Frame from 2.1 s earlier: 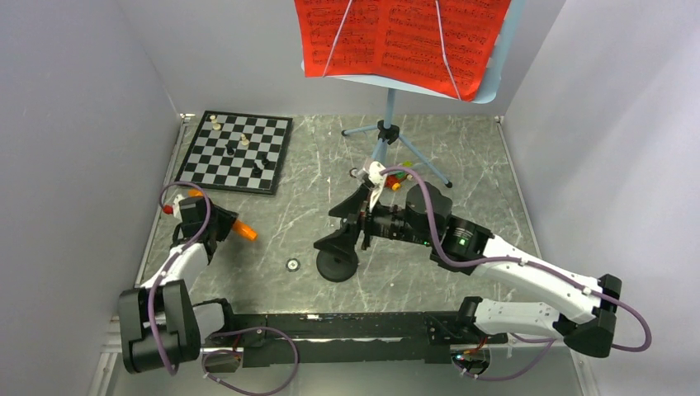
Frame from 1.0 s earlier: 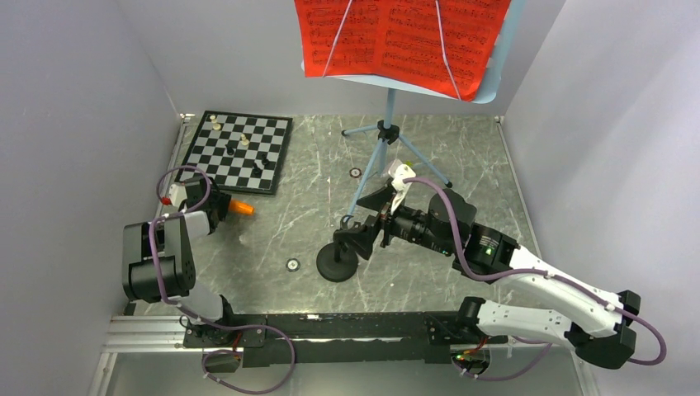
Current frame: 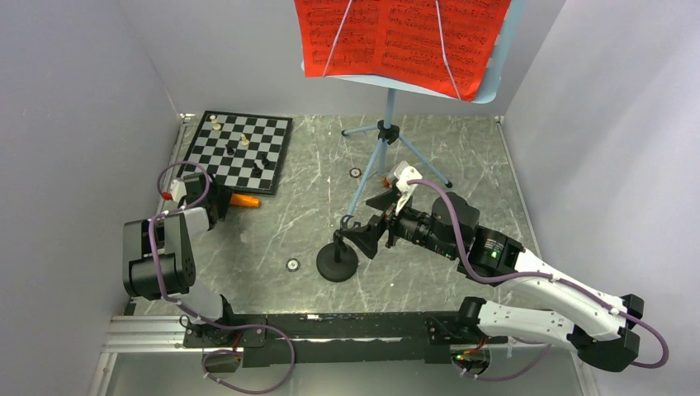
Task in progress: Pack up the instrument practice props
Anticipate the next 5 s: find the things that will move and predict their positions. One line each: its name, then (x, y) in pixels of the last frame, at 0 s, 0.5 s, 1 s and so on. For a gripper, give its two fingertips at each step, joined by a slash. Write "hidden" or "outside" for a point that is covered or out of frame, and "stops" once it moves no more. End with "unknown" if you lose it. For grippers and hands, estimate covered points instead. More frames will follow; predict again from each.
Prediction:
black microphone stand: (338, 254) (338, 254) (338, 254) (338, 254) (339, 254) (339, 254) (331, 249) (322, 244) (287, 236) (217, 225) (198, 222)
robot's left gripper: (226, 207)/(232, 190) (230, 171)/(247, 154) (283, 204)/(307, 211) (308, 251)/(328, 269) (321, 244)/(338, 265) (330, 238)/(344, 254) (338, 244)/(343, 249) (342, 243)/(344, 245) (275, 203)/(280, 204) (205, 213)/(210, 211) (186, 218)/(190, 215)
robot's right gripper: (343, 230)/(366, 202) (343, 231)/(366, 204) (353, 233)/(379, 212) (357, 230)/(385, 211) (361, 230)/(389, 211) (361, 229)/(389, 211) (362, 229)/(390, 211) (362, 230)/(390, 212) (362, 230)/(390, 212) (359, 231)/(386, 211) (357, 230)/(384, 210)

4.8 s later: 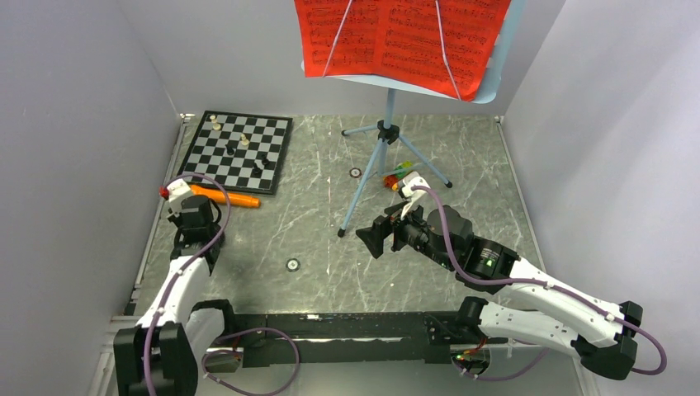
light blue tripod music stand: (400, 90) (400, 90) (400, 90) (400, 90) (400, 90) (400, 90) (400, 90) (400, 90) (400, 89) (386, 92) (368, 98)
red sheet music page: (441, 44) (441, 44) (441, 44) (441, 44) (441, 44) (441, 44) (441, 44) (441, 44) (441, 44) (426, 47) (408, 53)
red sheet music page: (339, 37) (339, 37) (339, 37) (339, 37) (339, 37) (339, 37) (339, 37) (339, 37) (340, 36) (324, 40) (301, 46)
robot's left gripper: (188, 220)/(192, 217) (184, 217)/(191, 212) (178, 222)/(206, 201) (172, 205)/(205, 186) (270, 170)/(304, 174) (335, 162)/(356, 176) (357, 164)/(373, 179) (364, 171)/(376, 181) (370, 176)/(372, 178) (359, 179)/(361, 181) (344, 190)/(346, 192)
robot's right gripper: (358, 229)/(385, 209) (357, 231)/(384, 210) (357, 231)/(384, 211) (352, 234)/(378, 213) (357, 227)/(386, 211) (404, 203)/(432, 207) (399, 205)/(426, 209) (395, 212)/(421, 214) (395, 213)/(421, 214) (400, 204)/(428, 207) (400, 198)/(429, 201)

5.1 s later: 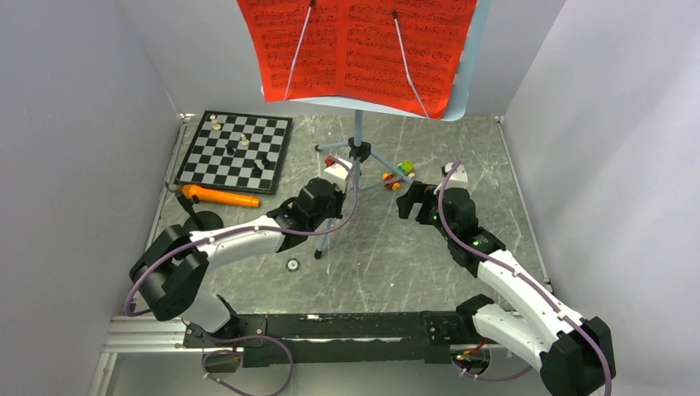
light blue tripod music stand: (365, 98) (348, 104) (336, 107) stops
red sheet music page: (405, 54) (390, 60) (378, 64) stops
red sheet music page: (297, 47) (273, 55) (255, 60) stops
robot's left gripper: (341, 194)/(344, 195) (331, 207)/(334, 208) (323, 215)/(326, 215) (312, 214)/(326, 219) (304, 192)/(331, 204) (316, 166)/(343, 192) (324, 138)/(349, 171) (323, 117)/(347, 155) (347, 100)/(374, 133) (351, 74)/(379, 96) (362, 64)/(378, 74)
robot's right gripper: (399, 198)/(428, 202) (392, 204)/(420, 203) (384, 211)/(409, 208) (382, 199)/(408, 196) (397, 190)/(423, 182) (412, 168)/(438, 150) (413, 133)/(436, 121) (412, 120)/(430, 113) (411, 111)/(419, 108) (412, 112)/(412, 112) (410, 115)/(410, 115)

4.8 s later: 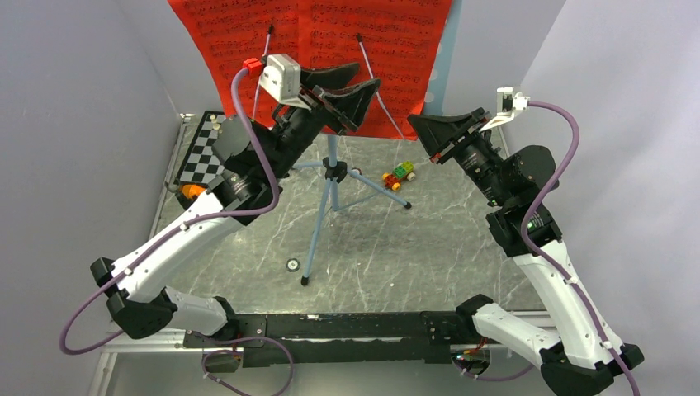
red sheet music page: (375, 67) (375, 67) (370, 67) (392, 67) (421, 71) (431, 82) (408, 166) (412, 245) (385, 242) (365, 231) (402, 197)
red sheet music page: (250, 61) (250, 61) (250, 61) (254, 60) (257, 60) (258, 60) (261, 60) stops
robot's left gripper: (359, 65)/(379, 78) (370, 58)/(383, 67) (382, 62)/(382, 62) (378, 65)/(378, 65) (374, 68)/(374, 68) (371, 66)/(371, 66) (365, 59)/(373, 64) (351, 64)/(382, 89) (303, 124)/(329, 152) (270, 171)/(296, 187) (264, 180)/(290, 193)
robot's right gripper: (410, 115)/(410, 115) (410, 115)/(410, 115) (411, 115)/(411, 115) (431, 122)/(431, 122) (456, 131)/(456, 131) (499, 161)/(499, 161) (481, 179)/(482, 179) (469, 180)/(469, 180) (409, 189)/(410, 189) (402, 199)/(403, 199) (435, 165)/(435, 165)

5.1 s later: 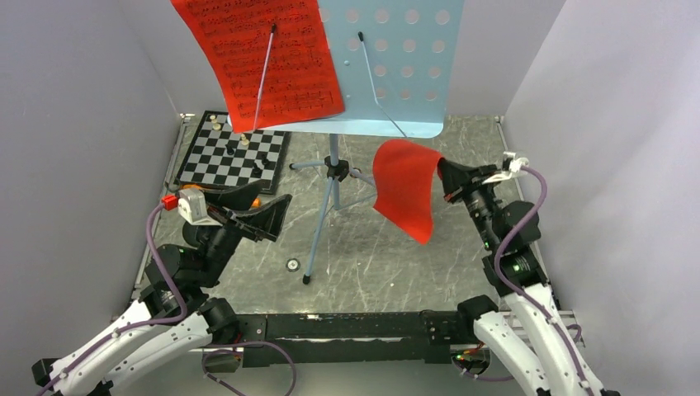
red sheet music page: (406, 188) (440, 163) (438, 136) (435, 152) (430, 146) (442, 148) (451, 158) (456, 166) stops
robot's left gripper: (264, 180)/(289, 193) (266, 191)/(291, 202) (273, 197)/(300, 205) (278, 201)/(304, 207) (283, 203)/(310, 208) (285, 204)/(311, 209) (287, 205)/(313, 210) (289, 208)/(314, 213) (283, 207)/(309, 212) (258, 196)/(288, 194) (246, 185)/(279, 188)
robot's right gripper: (440, 158)/(440, 158) (471, 126)/(471, 126) (473, 108)/(473, 108) (463, 162)/(463, 162) (456, 152)/(456, 152) (460, 175)/(460, 175) (470, 184)/(470, 184) (475, 195)/(479, 198) (477, 162)/(499, 182) (431, 138)/(462, 152) (416, 195)/(444, 201)

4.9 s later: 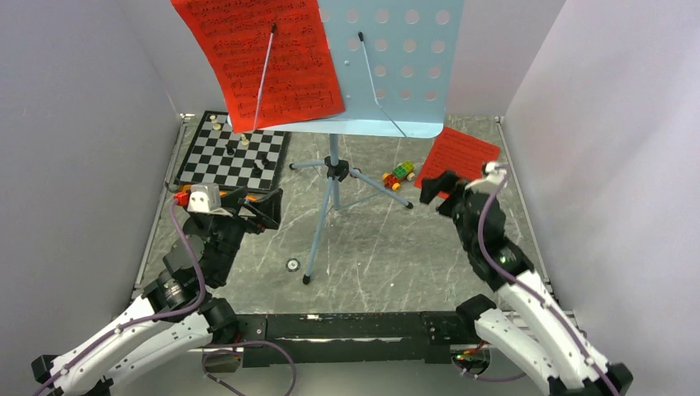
robot's left gripper: (248, 186)/(280, 188) (232, 176)/(268, 184) (211, 155)/(251, 170) (211, 88)/(261, 108) (246, 68)/(284, 83) (249, 63)/(282, 76) (245, 66)/(279, 78) (244, 67)/(277, 79) stops
robot's right gripper: (424, 179)/(454, 189) (368, 220)/(396, 203) (345, 177)/(381, 151) (310, 130)/(354, 112) (313, 115)/(360, 104) (304, 109)/(352, 99) (314, 97)/(362, 90) (317, 89)/(354, 86) (309, 94)/(335, 91) (316, 93)/(326, 92) (299, 97)/(336, 94)

